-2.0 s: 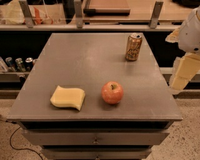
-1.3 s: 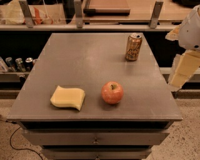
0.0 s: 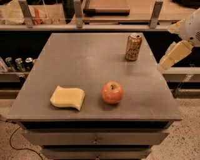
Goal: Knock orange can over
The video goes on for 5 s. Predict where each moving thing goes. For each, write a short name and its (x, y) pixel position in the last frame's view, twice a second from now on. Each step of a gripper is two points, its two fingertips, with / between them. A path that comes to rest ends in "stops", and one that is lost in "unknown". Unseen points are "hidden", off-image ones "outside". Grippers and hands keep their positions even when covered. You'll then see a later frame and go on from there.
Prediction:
robot gripper: (159, 68)/(168, 29) (158, 67)/(168, 29) (157, 65)/(170, 29) (155, 63)/(170, 31) (152, 61)/(168, 32) (148, 61)/(163, 35) (142, 62)/(157, 38) (138, 62)/(154, 40) (136, 62)/(152, 41) (133, 60)/(148, 39) (130, 59)/(145, 39)

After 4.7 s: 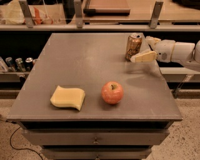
orange soda can: (134, 47) (134, 47) (134, 47) (133, 47) (133, 48) (133, 48) (137, 42) (140, 35) (139, 30) (138, 32) (136, 37)
robot gripper: (132, 59)/(146, 39) (129, 58)/(144, 39) (128, 56)/(142, 40) (127, 54)/(140, 41) (126, 52)/(137, 42) (127, 51)/(138, 42) (130, 46)/(141, 37) (133, 40)/(144, 28) (134, 37)/(142, 22) (136, 41)/(136, 25) (135, 47)/(131, 30)

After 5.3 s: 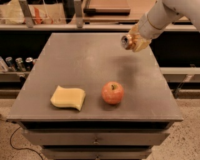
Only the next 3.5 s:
orange soda can: (134, 41) (132, 46) (131, 50) (131, 54) (131, 57) (131, 58) (131, 60) (138, 68)
robot gripper: (134, 51)/(128, 35) (134, 55)/(126, 41) (134, 58)/(124, 44) (134, 61)/(124, 47) (134, 63)/(123, 49) (135, 65)/(123, 50) (136, 68)/(123, 52) (146, 71)/(117, 44)

